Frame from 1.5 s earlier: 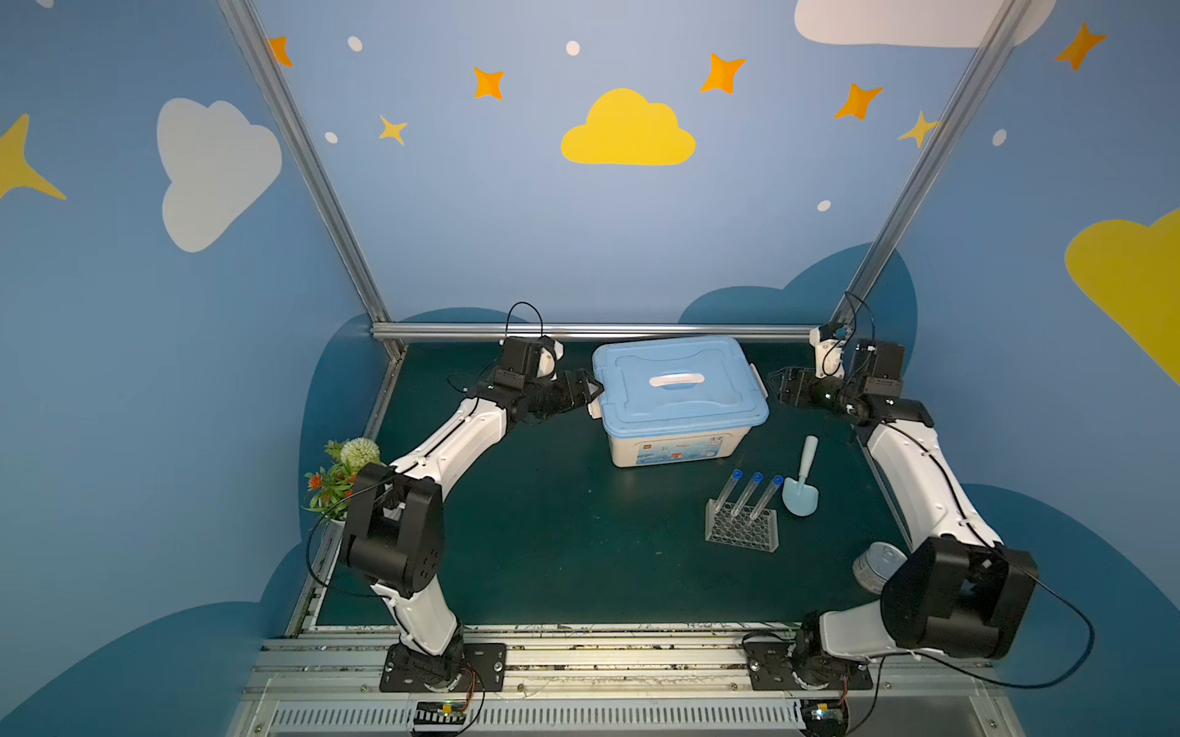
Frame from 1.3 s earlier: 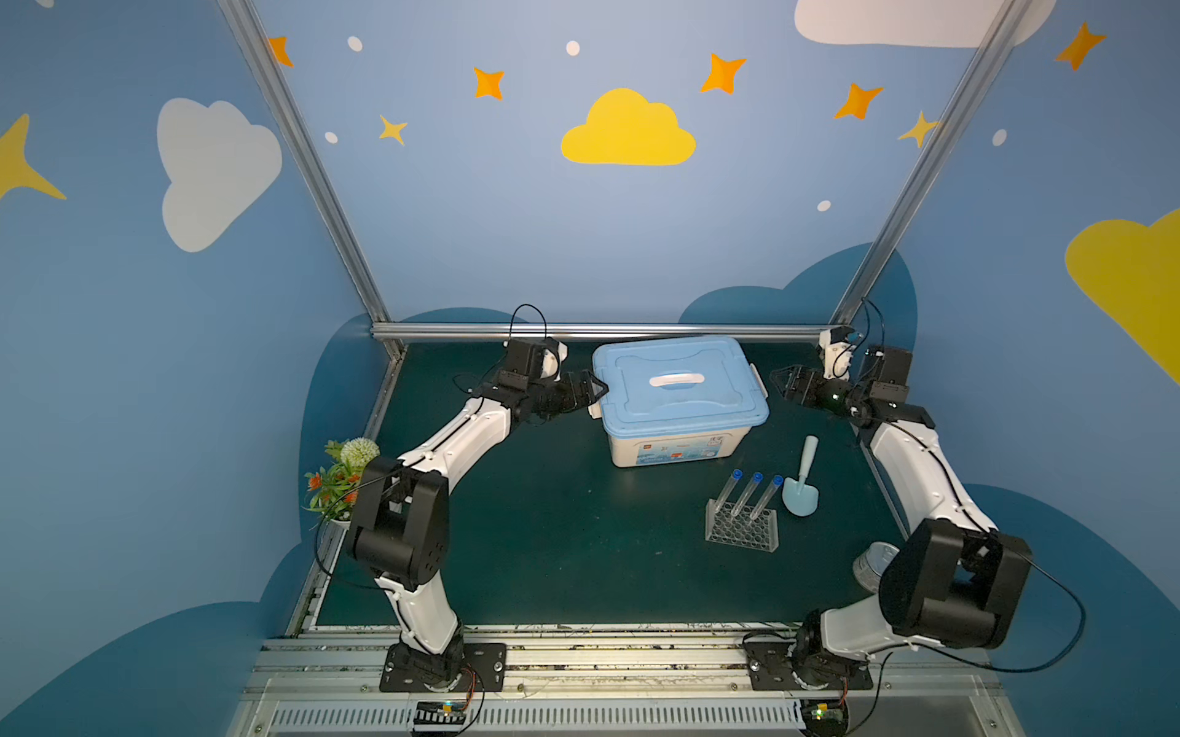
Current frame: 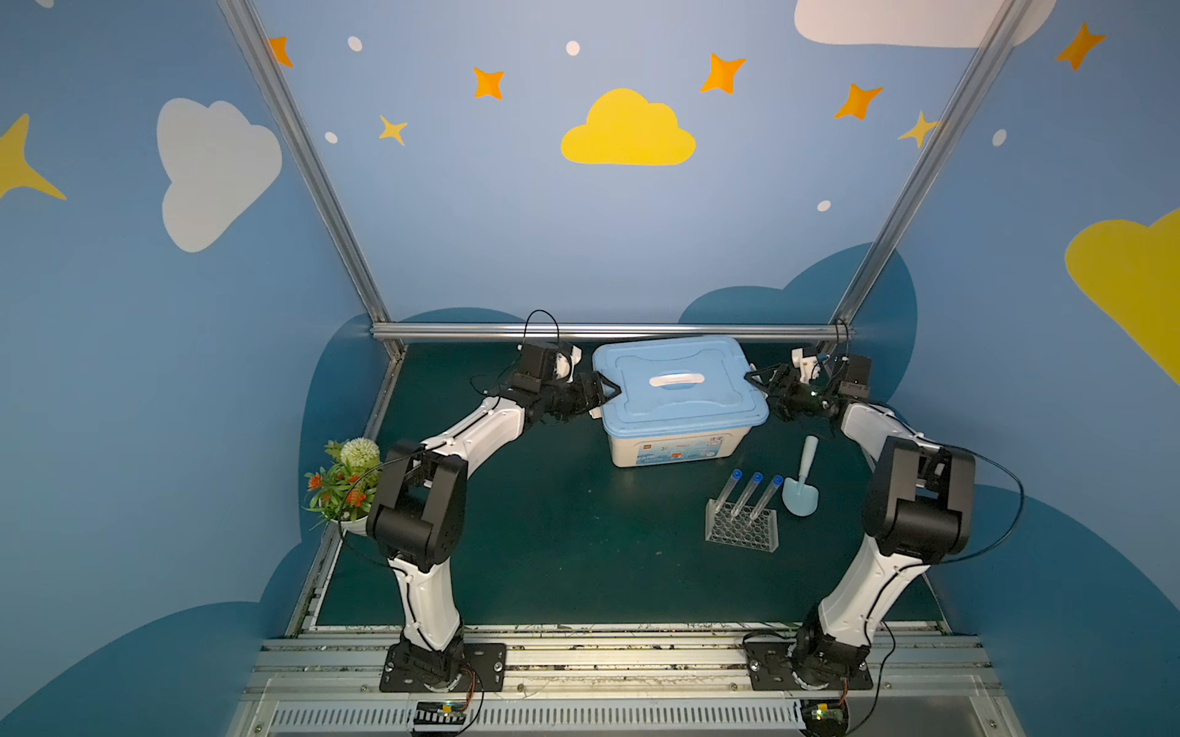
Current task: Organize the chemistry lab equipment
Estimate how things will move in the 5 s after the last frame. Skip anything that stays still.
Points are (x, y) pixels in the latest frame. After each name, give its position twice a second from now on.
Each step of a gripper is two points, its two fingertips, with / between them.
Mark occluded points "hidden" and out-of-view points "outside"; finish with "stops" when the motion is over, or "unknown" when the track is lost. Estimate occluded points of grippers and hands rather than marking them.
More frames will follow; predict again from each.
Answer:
robot's left gripper: (593, 402)/(618, 390) (594, 402)/(616, 390) (590, 400)/(611, 388) (587, 391)/(602, 383) (587, 385)/(597, 381) (581, 384)/(599, 378) (579, 381)/(613, 372) (507, 399)/(546, 387) (452, 445)/(495, 432) (436, 456)/(481, 444) (443, 452)/(488, 446)
robot's right gripper: (746, 376)/(756, 395) (739, 378)/(746, 389) (737, 379)/(748, 388) (732, 374)/(744, 379) (731, 372)/(743, 377) (718, 374)/(737, 380) (710, 381)/(739, 392) (769, 398)/(804, 413) (780, 439)/(818, 451) (778, 452)/(816, 463) (774, 449)/(812, 459)

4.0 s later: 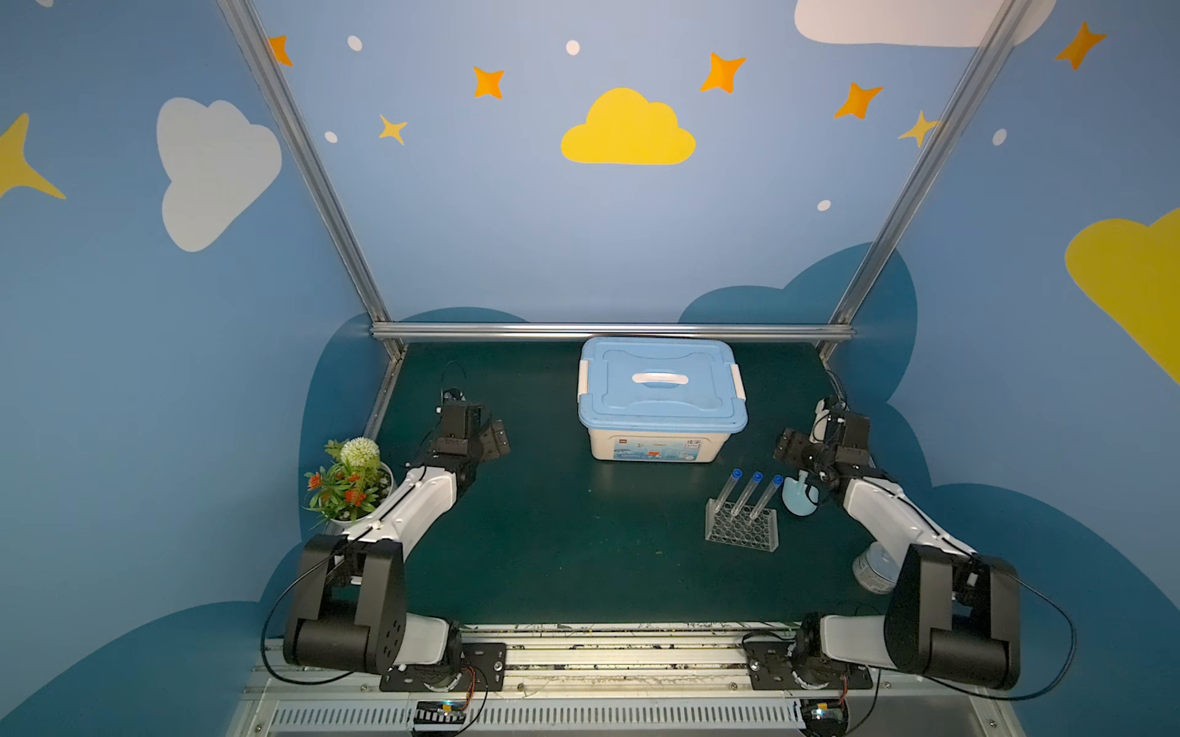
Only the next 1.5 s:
robot's right gripper: (780, 439)/(818, 451) (778, 452)/(816, 463) (774, 449)/(812, 459) (755, 453)/(792, 458)

